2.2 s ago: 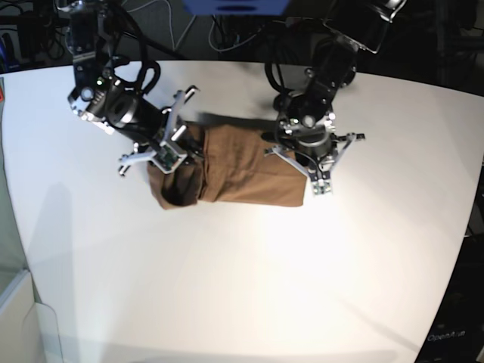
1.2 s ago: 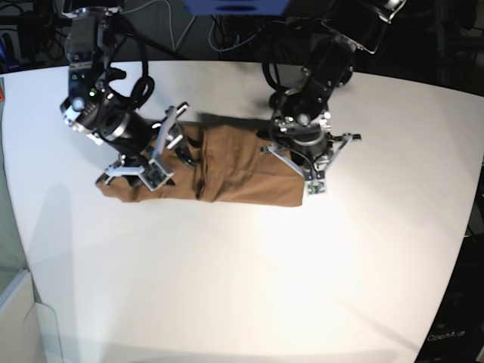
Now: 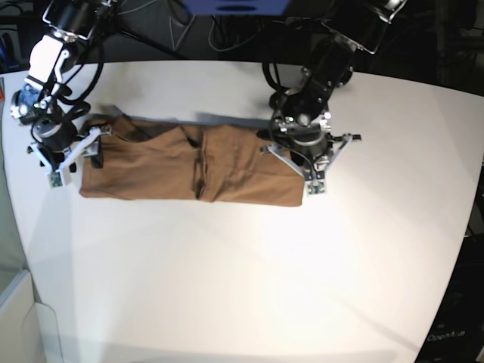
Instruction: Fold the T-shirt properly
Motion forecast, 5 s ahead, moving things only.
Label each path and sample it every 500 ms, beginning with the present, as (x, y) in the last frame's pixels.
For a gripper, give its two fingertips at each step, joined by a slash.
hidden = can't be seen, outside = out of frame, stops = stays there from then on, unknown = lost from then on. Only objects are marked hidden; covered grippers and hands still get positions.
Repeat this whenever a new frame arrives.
brown T-shirt: (194, 163) (194, 163) (193, 162) (199, 162) (211, 163) (222, 164) (226, 164) stops
robot's right gripper: (102, 171)/(79, 174) (111, 166)/(88, 167) (122, 167)/(111, 168) (121, 168)/(114, 170) (140, 174)/(133, 177) (167, 168)/(161, 173) (206, 168)/(201, 174) (215, 178)/(209, 184) (236, 175)/(231, 182) (229, 170)/(224, 176) (230, 169)/(225, 175)

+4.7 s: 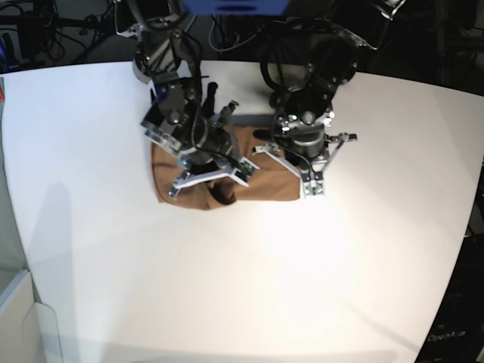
brown T-shirt: (226, 164) (226, 164) (226, 163) (226, 163) (226, 163) (226, 163) (226, 164) (227, 165) (232, 166) (242, 165) (248, 167)
robot's left gripper: (307, 172)/(305, 172) (307, 172)/(305, 172) (307, 172)/(305, 172) (307, 171)/(305, 172) (307, 172)/(305, 172) (307, 172)/(305, 172) (306, 175)/(304, 175) (316, 175)/(314, 175) (326, 167)/(324, 167) (322, 168)/(320, 169) (315, 180)/(313, 180)
robot's right gripper: (229, 169)/(224, 175) (224, 172)/(218, 179) (233, 153)/(210, 177) (231, 150)/(209, 174) (226, 159)/(218, 168) (222, 176)/(218, 180) (209, 179)/(207, 180) (225, 183)/(223, 184) (246, 175)/(245, 177) (278, 164)/(277, 166) (290, 177)/(289, 179)

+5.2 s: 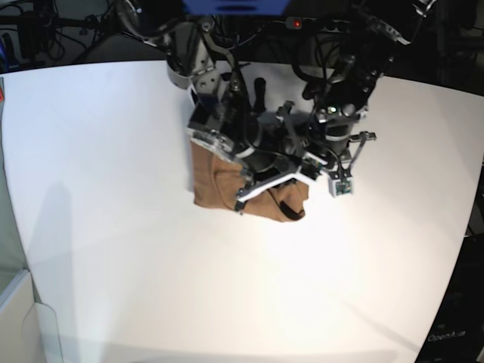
robot's left gripper: (317, 179)/(315, 180) (358, 179)/(356, 180) (371, 162)/(369, 162) (378, 155)/(377, 156) (377, 154)/(375, 155) (377, 154)/(375, 154) (377, 149)/(375, 150) (381, 150)/(379, 151) (379, 136)/(377, 136) (336, 121)/(335, 121) (336, 153)/(334, 154)
robot's right gripper: (293, 177)/(292, 179) (287, 170)/(286, 172) (305, 161)/(305, 164) (305, 170)/(304, 172) (309, 155)/(304, 169) (325, 157)/(314, 184) (246, 166)/(246, 167) (262, 137)/(262, 138) (304, 144)/(303, 145) (254, 163)/(254, 164) (211, 179)/(210, 179)

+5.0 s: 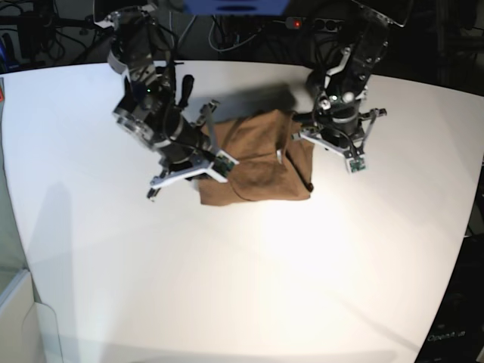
brown T-shirt: (253, 160) (250, 160) (243, 160) (236, 161) (231, 164) (227, 171) (225, 175) stops
robot's left gripper: (336, 151)/(334, 151) (303, 178)/(301, 179) (336, 146)/(334, 147) (303, 114)/(301, 115) (299, 157)/(297, 158) (308, 209)/(306, 209) (260, 242)/(258, 242) (315, 216)/(313, 216) (390, 121)/(388, 121) (379, 95)/(377, 95) (345, 45)/(343, 44)
robot's right gripper: (214, 177)/(213, 178) (166, 184)/(165, 185) (172, 186)/(171, 187) (167, 194)/(166, 195) (180, 157)/(180, 158) (236, 121)/(236, 122) (250, 105)/(249, 106) (242, 102)/(242, 103) (201, 82)/(200, 82) (166, 53)/(165, 54) (157, 33)/(156, 33)

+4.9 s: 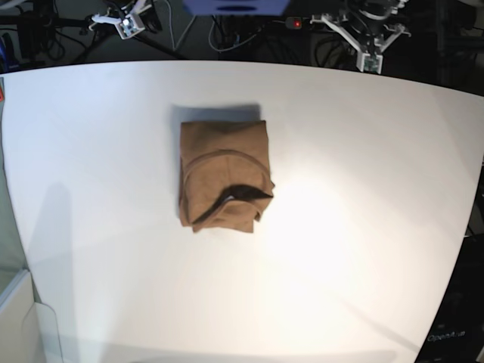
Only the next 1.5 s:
robot's left gripper: (349, 57)/(347, 57) (329, 14)/(328, 14) (336, 20)/(334, 19) (316, 44)/(314, 44)
robot's right gripper: (157, 36)/(156, 36) (161, 20)/(160, 20) (156, 33)/(155, 33) (149, 40)/(141, 39)

